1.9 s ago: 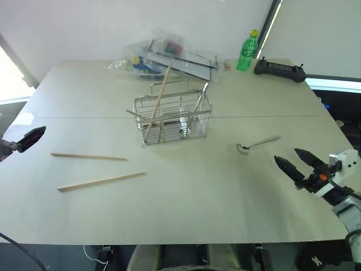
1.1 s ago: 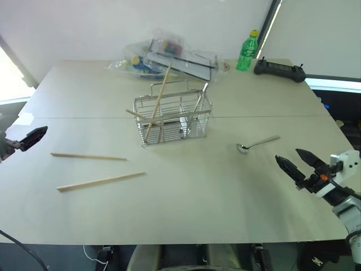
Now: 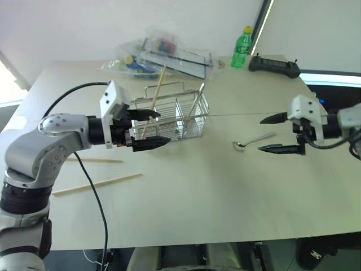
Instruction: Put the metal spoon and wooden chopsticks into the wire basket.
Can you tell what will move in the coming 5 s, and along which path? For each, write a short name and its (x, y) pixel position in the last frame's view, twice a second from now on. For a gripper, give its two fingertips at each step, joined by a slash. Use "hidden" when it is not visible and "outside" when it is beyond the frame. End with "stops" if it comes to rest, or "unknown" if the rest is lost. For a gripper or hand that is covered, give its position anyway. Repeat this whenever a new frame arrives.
metal spoon: (254, 142) (254, 142) (254, 142) (250, 140) (249, 139) (249, 140) (251, 142) (252, 143) (248, 136) (234, 99) (220, 63)
left gripper: (171, 139)/(161, 115) (171, 137)/(157, 111) (156, 111)/(142, 91) (134, 147)/(127, 115) (147, 169)/(143, 134) (170, 173)/(167, 141) (174, 166)/(168, 136) (176, 161)/(170, 130) (175, 149)/(168, 119) (175, 126)/(163, 93) (175, 112)/(163, 79)
right gripper: (258, 148)/(259, 123) (248, 150)/(245, 129) (250, 146)/(249, 124) (251, 145)/(251, 123) (247, 145)/(246, 124) (244, 146)/(243, 129) (243, 145)/(243, 136) (241, 145)/(241, 142) (238, 137)/(239, 134) (228, 100)/(228, 97) (215, 63)/(216, 60)

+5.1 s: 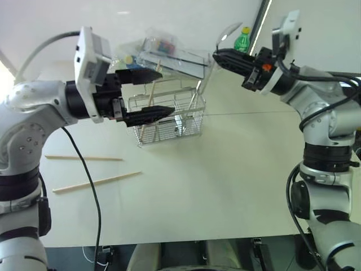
metal spoon: (218, 56) (192, 84) (180, 110) stops
wooden chopstick: (85, 158) (85, 158) (85, 158) (85, 158) (85, 158) (85, 158) (85, 158) (85, 158) (86, 158) (86, 157) (74, 122)
left gripper: (175, 109)/(163, 76) (163, 100)/(148, 66) (162, 101)/(148, 68) (124, 114)/(114, 82) (86, 126)/(81, 96) (87, 145)/(89, 119) (108, 164)/(116, 142) (116, 166)/(122, 150) (121, 158)/(123, 154) (122, 157)/(122, 155) (97, 95)/(98, 93)
right gripper: (213, 55)/(214, 53) (187, 83)/(188, 80) (186, 92)/(201, 73) (201, 114)/(213, 91) (216, 135)/(224, 108) (219, 154)/(226, 125) (214, 178)/(221, 148) (211, 174)/(219, 145) (208, 174)/(216, 145) (207, 170)/(217, 142) (209, 168)/(218, 141)

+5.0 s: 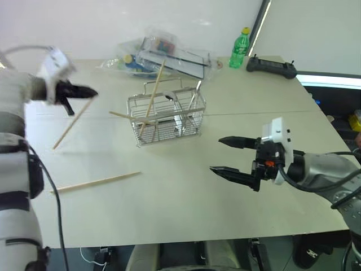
wooden chopstick: (74, 122) (85, 56) (122, 42) (148, 86) (152, 97) stops
left gripper: (97, 95)/(98, 93) (69, 16)/(67, 15) (106, 0)/(104, 0) (143, 9)/(129, 4) (136, 32)/(117, 14) (108, 62)/(96, 31) (80, 93)/(76, 48) (102, 143)/(104, 106) (122, 178)/(126, 150) (127, 185)/(131, 159) (132, 182)/(133, 172)
right gripper: (209, 168)/(218, 141) (206, 166)/(215, 140) (206, 166)/(215, 140) (208, 164)/(218, 139) (206, 162)/(216, 136) (204, 161)/(214, 135) (202, 160)/(212, 133) (201, 158)/(212, 133) (200, 158)/(213, 133) (202, 156)/(215, 133) (203, 157)/(216, 134)

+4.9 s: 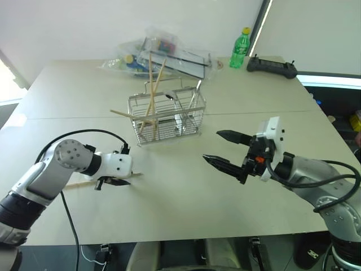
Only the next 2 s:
wooden chopstick: (98, 181) (98, 176) (89, 116) (120, 89) (146, 88)
left gripper: (131, 184)/(133, 172) (134, 176)/(134, 173) (112, 94)/(112, 91) (131, 49)/(130, 46) (153, 12)/(140, 11)
right gripper: (202, 155)/(216, 133) (205, 165)/(217, 140) (205, 182)/(213, 154) (206, 175)/(215, 148) (207, 169)/(217, 143)

